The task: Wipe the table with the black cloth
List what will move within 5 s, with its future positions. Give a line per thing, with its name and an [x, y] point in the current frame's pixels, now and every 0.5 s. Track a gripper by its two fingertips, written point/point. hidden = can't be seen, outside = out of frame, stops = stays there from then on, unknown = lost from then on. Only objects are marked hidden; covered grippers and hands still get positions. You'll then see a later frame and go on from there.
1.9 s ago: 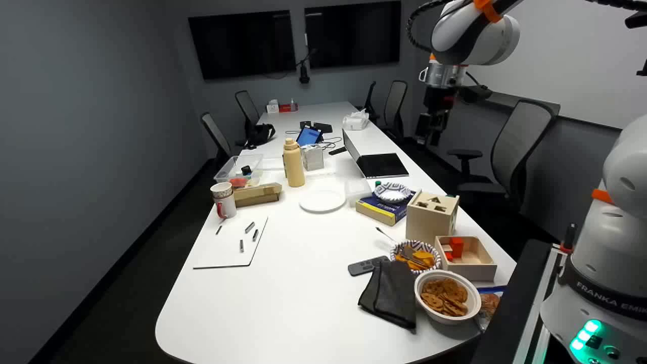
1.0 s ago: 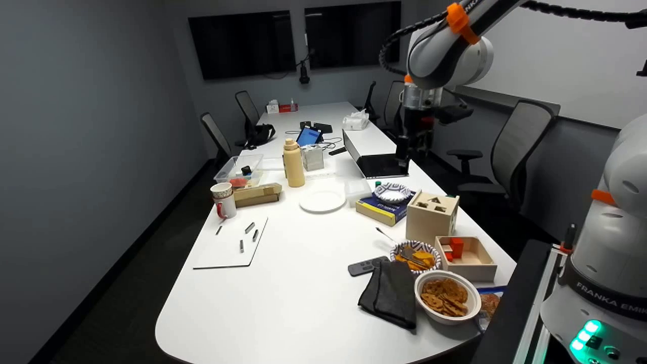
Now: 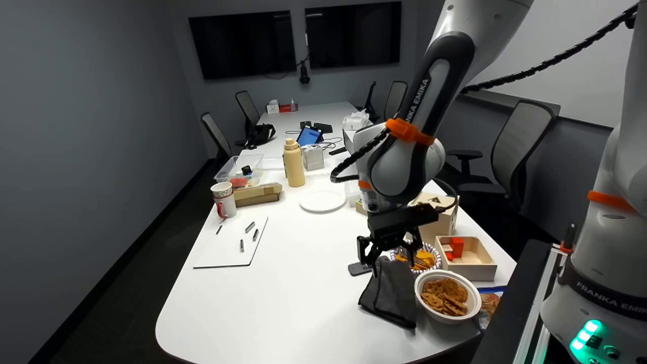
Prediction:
black cloth: [389, 293] [389, 293] [389, 293] [389, 294] [388, 295] [379, 291] [353, 273] [350, 240] [353, 245] [359, 247] [359, 245]
gripper: [410, 264]/[377, 275] [412, 270]/[380, 279] [412, 272]/[381, 280] [411, 278]/[384, 286] [403, 283]/[394, 286] [388, 281]/[387, 281] [356, 250]/[355, 250] [354, 221]/[352, 221] [356, 231]/[355, 231] [365, 242]/[364, 243] [366, 239]/[365, 240]

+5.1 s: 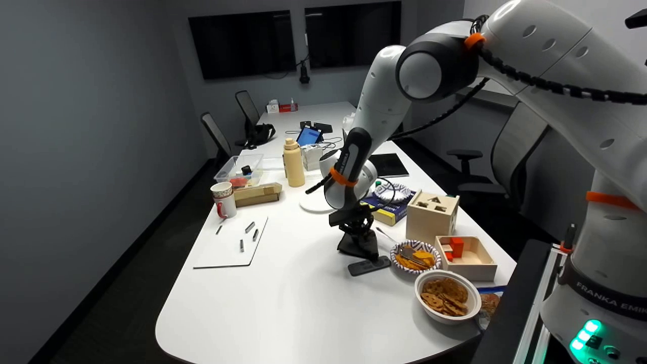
black cloth: [359, 245] [330, 243] [336, 247] [344, 253] [352, 258] [361, 253] [357, 248] [347, 243] [343, 243] [343, 246] [342, 250]
gripper: [364, 240]/[363, 240] [337, 238]/[336, 238] [321, 250]/[320, 250] [340, 256]/[339, 256] [359, 255]/[358, 255] [372, 250]/[371, 250] [370, 245]/[369, 245] [357, 238]/[356, 238] [336, 242]/[335, 243] [330, 247]/[329, 247] [342, 248]/[341, 248]

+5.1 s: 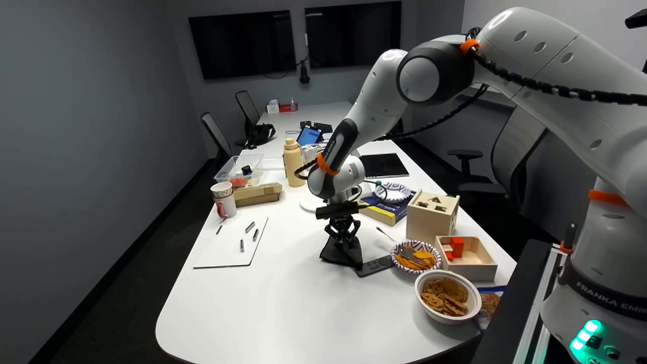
black cloth: [342, 251] [354, 248] [356, 244] [340, 243] [331, 246] [336, 249] [347, 252] [335, 258] [326, 287] [350, 305] [368, 311]
gripper: [348, 248]/[347, 248] [364, 244]/[363, 244] [364, 241]/[363, 241] [349, 239]/[348, 239] [336, 244]/[335, 244] [338, 246]/[337, 246] [357, 251]/[355, 251] [341, 249]/[340, 249] [329, 264]/[327, 264] [364, 281]/[362, 282] [388, 287]/[387, 287]

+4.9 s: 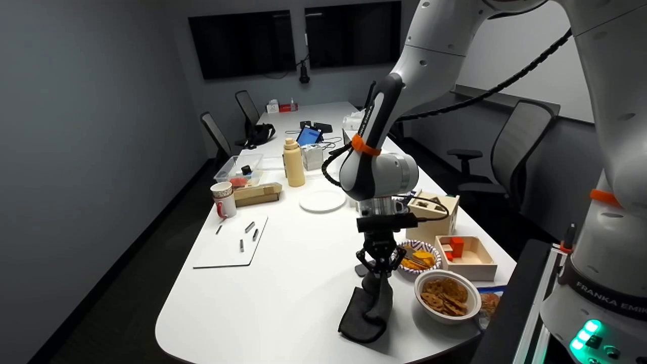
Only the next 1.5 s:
black cloth: [367, 310] [376, 312] [382, 315] [386, 317]
gripper: [386, 287]/[384, 287] [397, 287]/[394, 287] [398, 282]/[380, 286] [397, 268]/[365, 275]

